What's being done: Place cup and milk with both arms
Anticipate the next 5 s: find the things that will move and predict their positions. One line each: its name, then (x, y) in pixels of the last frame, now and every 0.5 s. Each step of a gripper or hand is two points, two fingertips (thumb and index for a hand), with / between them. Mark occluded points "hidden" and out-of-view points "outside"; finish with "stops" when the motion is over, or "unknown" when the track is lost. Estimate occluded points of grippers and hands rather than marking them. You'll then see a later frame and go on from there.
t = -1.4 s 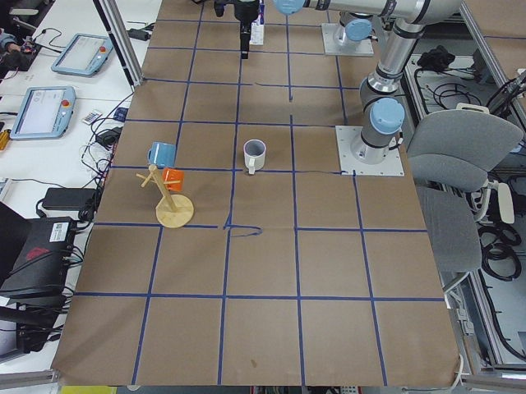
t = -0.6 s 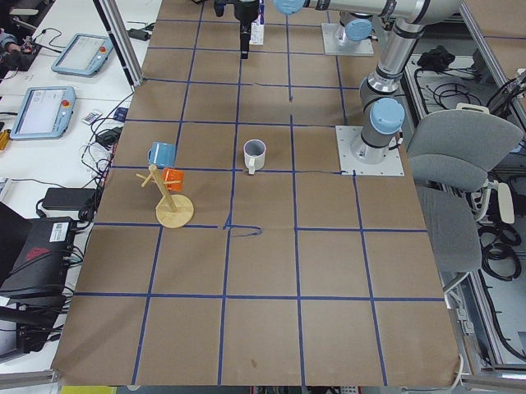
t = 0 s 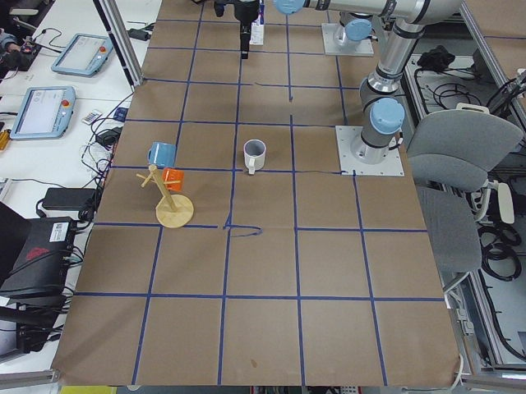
white mug: (255, 155) (255, 155) (255, 155) (255, 155) (255, 155) (255, 155) (255, 155) (255, 155) (251, 154) (253, 126) (255, 96)
left gripper: (244, 58)/(245, 54) (245, 60)/(245, 55) (245, 61)/(246, 57) (248, 74)/(248, 69) (253, 105)/(252, 100) (258, 136)/(257, 130) (257, 144)/(256, 138) (255, 146)/(254, 141) (251, 144)/(250, 140) (253, 116)/(252, 112) (255, 86)/(254, 82)
hand on the left: outside outside outside outside outside outside outside (517, 337)/(510, 345) (491, 304)/(484, 313) (488, 277)/(483, 285) (489, 251)/(486, 259)
hand on the right: outside outside outside outside outside outside outside outside (507, 238)/(514, 239) (501, 237)/(506, 242) (494, 237)/(497, 245)

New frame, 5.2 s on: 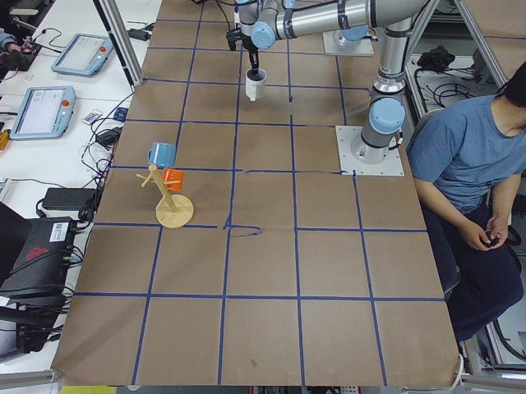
white mug: (256, 84) (261, 80) (267, 77) stops
blue and white milk carton: hidden hidden (242, 21) (244, 25) (246, 31) (252, 44) (256, 47) (261, 51) stops
left gripper: (256, 73)/(255, 70) (261, 70)/(260, 67) (267, 67)/(266, 63) (258, 62)/(258, 58) (242, 56)/(242, 52) (243, 50)/(243, 46) (245, 55)/(245, 51) (247, 60)/(247, 56) (247, 62)/(247, 58) stops
right gripper: outside outside (242, 8)/(242, 2) (244, 12)/(244, 6) (247, 17)/(247, 11) (253, 27)/(253, 20) (256, 30)/(256, 23) (259, 33)/(259, 26) (260, 34)/(260, 27) outside outside
hand on the left: (489, 240)/(487, 249) (504, 248)/(503, 256) (520, 255)/(519, 263) (524, 254)/(524, 263) (524, 251)/(524, 260) (524, 254)/(524, 262) (519, 253)/(518, 262) (513, 252)/(513, 262) (489, 271)/(487, 281) outside outside
hand on the right: (491, 236)/(494, 246) (500, 239)/(505, 247) (510, 241)/(517, 248) outside outside outside outside outside (508, 163)/(515, 174) outside outside

